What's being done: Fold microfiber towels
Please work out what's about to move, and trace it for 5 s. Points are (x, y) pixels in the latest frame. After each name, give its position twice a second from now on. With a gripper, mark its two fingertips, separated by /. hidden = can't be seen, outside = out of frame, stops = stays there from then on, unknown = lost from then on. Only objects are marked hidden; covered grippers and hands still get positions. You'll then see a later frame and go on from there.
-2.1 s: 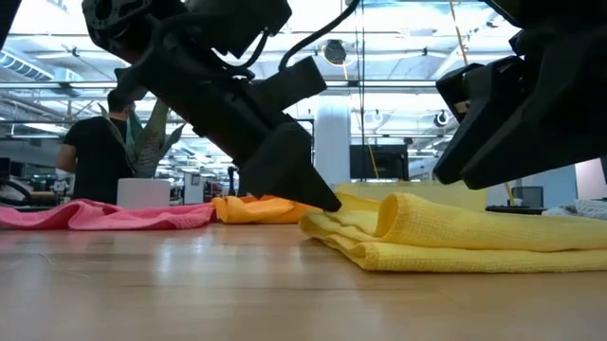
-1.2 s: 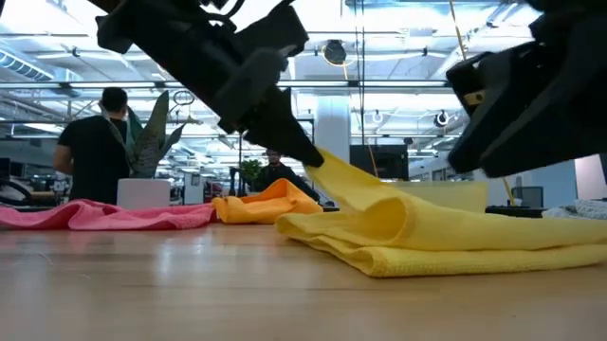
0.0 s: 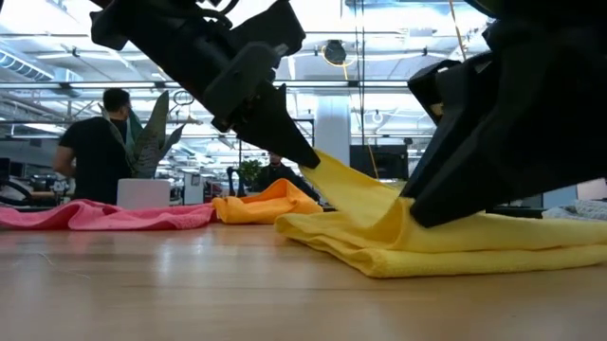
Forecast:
yellow microfiber towel: (439, 229) (415, 217) (388, 205) (384, 205) (407, 200) (408, 186) (400, 187) (398, 189) (410, 182) (429, 177) (434, 167)
robot's left gripper: (315, 164)/(315, 164) (290, 139)/(291, 139) (241, 162)/(241, 163) (245, 150)/(245, 151) (258, 184)/(252, 191) (366, 28)/(376, 11) (384, 71)/(399, 63) (384, 49)/(406, 34) (358, 133)/(372, 148) (314, 127)/(316, 131) (294, 108)/(294, 109)
robot's right gripper: (401, 241)/(396, 238) (406, 178)/(405, 178) (396, 151)/(396, 151) (463, 109)/(463, 109) (486, 123)/(486, 123) (417, 58)/(417, 58) (410, 51)/(410, 51) (407, 57)/(407, 57) (433, 28)/(433, 28) outside outside

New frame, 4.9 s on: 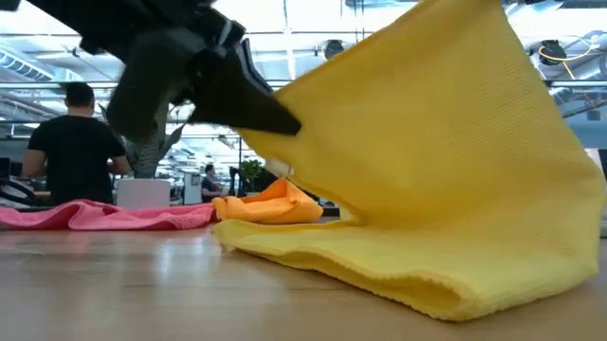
yellow microfiber towel: (434, 174) (417, 148) (382, 151) (352, 175) (348, 194) (362, 212) (380, 224) (399, 233) (417, 242) (417, 241) (396, 238)
robot's left gripper: (297, 122)/(297, 123) outside outside (256, 49)/(256, 49) (267, 100)/(267, 100) (233, 189)/(230, 191) (254, 172)/(250, 176) (257, 186)/(256, 187) (267, 165)/(246, 175) (315, 140)/(311, 146) (291, 222)/(291, 233)
robot's right gripper: (464, 6)/(464, 6) outside outside (409, 45)/(409, 45) (425, 83)/(425, 83) (453, 143)/(453, 143) (488, 159)/(488, 159) (555, 186)/(555, 186) outside/(584, 231) (599, 15)/(522, 50) (492, 261)/(490, 260)

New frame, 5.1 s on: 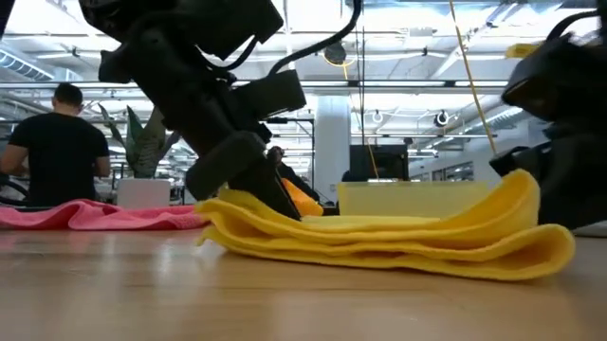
yellow microfiber towel: (391, 237) (387, 239) (378, 239) (386, 237) (406, 234) (420, 235) (425, 236) (429, 235) (432, 235) (441, 236) (450, 236)
robot's left gripper: (292, 222)/(294, 232) (322, 155)/(322, 160) (275, 227)/(266, 238) (290, 178)/(284, 191) (271, 215)/(262, 231) (281, 165)/(280, 180) (277, 208)/(269, 221) (281, 222)/(278, 236) (283, 222)/(279, 236) (287, 220)/(285, 234) (286, 220)/(284, 233)
robot's right gripper: (512, 265)/(511, 265) (485, 152)/(484, 152) (597, 318)/(597, 318) (417, 161)/(417, 161) (455, 261)/(455, 261) (445, 163)/(445, 163) (365, 231)/(365, 231) (382, 182)/(378, 181) (318, 208)/(317, 204) (328, 263)/(327, 259) (341, 234)/(341, 233)

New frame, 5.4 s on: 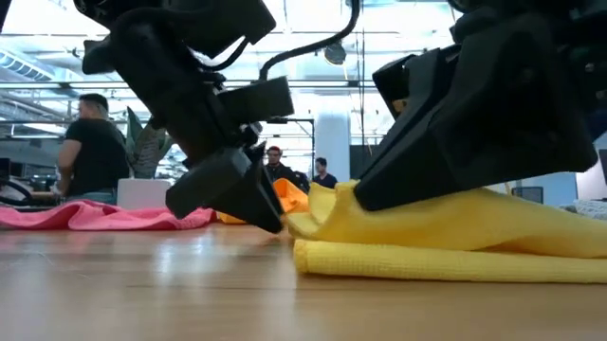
yellow microfiber towel: (457, 237) (461, 237) (465, 238) (469, 242) (469, 242) (469, 242) (469, 242) (466, 238) (457, 228) (448, 216) (447, 206)
robot's left gripper: (278, 209)/(277, 224) (288, 202)/(286, 212) (299, 222)/(301, 234) (301, 219)/(303, 231) (305, 216)/(309, 227) (302, 198)/(306, 210) (308, 203)/(311, 215) (310, 201)/(314, 212) (321, 217)/(326, 230) (337, 223)/(343, 236) (342, 221)/(349, 233)
robot's right gripper: (353, 230)/(352, 230) (356, 232)/(356, 232) (355, 230)/(354, 229) (382, 199)/(339, 205) (356, 186)/(355, 186) (342, 212)/(339, 213) (342, 193)/(340, 193) (337, 224)/(331, 224) (333, 195)/(332, 195) (330, 99)/(330, 99) (341, 100)/(341, 100)

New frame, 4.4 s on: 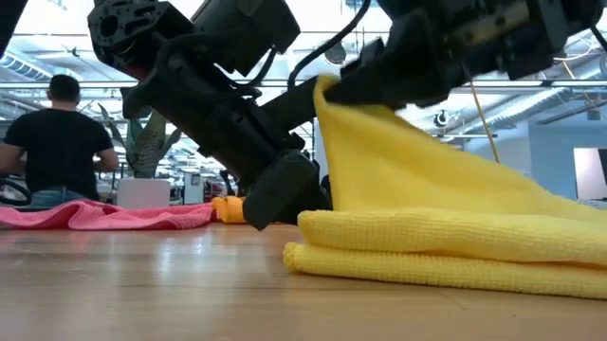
yellow microfiber towel: (450, 220) (444, 199) (461, 233) (465, 238) (463, 230) (465, 233) (468, 235) (470, 236) (470, 234) (470, 232) (471, 229)
robot's left gripper: (336, 224)/(342, 237) (342, 222)/(349, 233) (345, 219)/(351, 231) (350, 213)/(357, 224) (340, 178)/(347, 188) (329, 215)/(335, 228) (361, 229)/(371, 241) (364, 228)/(373, 239) (366, 224)/(375, 236) (337, 175)/(346, 189) (360, 227)/(369, 239)
robot's right gripper: (321, 117)/(321, 117) (343, 52)/(343, 53) (359, 180)/(359, 180) (349, 178)/(349, 178) (353, 159)/(353, 159) (348, 110)/(348, 110) (366, 188)/(366, 188) (388, 221)/(388, 221) (374, 185)/(374, 185) (371, 182)/(371, 182) (360, 184)/(360, 184)

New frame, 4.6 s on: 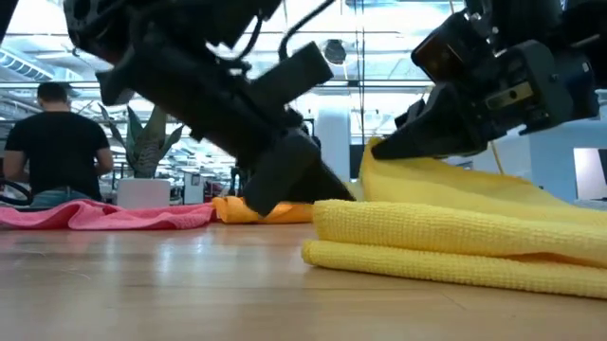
yellow microfiber towel: (470, 231) (472, 228) (473, 225) (475, 224) (477, 230) (477, 235) (467, 236) (455, 234) (441, 227) (435, 227) (428, 221)
robot's left gripper: (344, 197)/(351, 210) (363, 225)/(372, 237) (366, 224)/(376, 235) (375, 211)/(385, 222) (350, 168)/(358, 181) (363, 212)/(364, 224) (339, 213)/(334, 227) (341, 206)/(334, 217) (316, 205)/(305, 218) (301, 215)/(285, 233) (279, 249)/(278, 250)
robot's right gripper: (367, 171)/(367, 171) (359, 172)/(359, 172) (363, 173)/(363, 173) (366, 193)/(366, 193) (382, 230)/(382, 230) (382, 230)/(382, 230) (383, 231)/(383, 231) (381, 228)/(381, 228) (366, 188)/(366, 188) (366, 193)/(366, 193) (363, 187)/(363, 187)

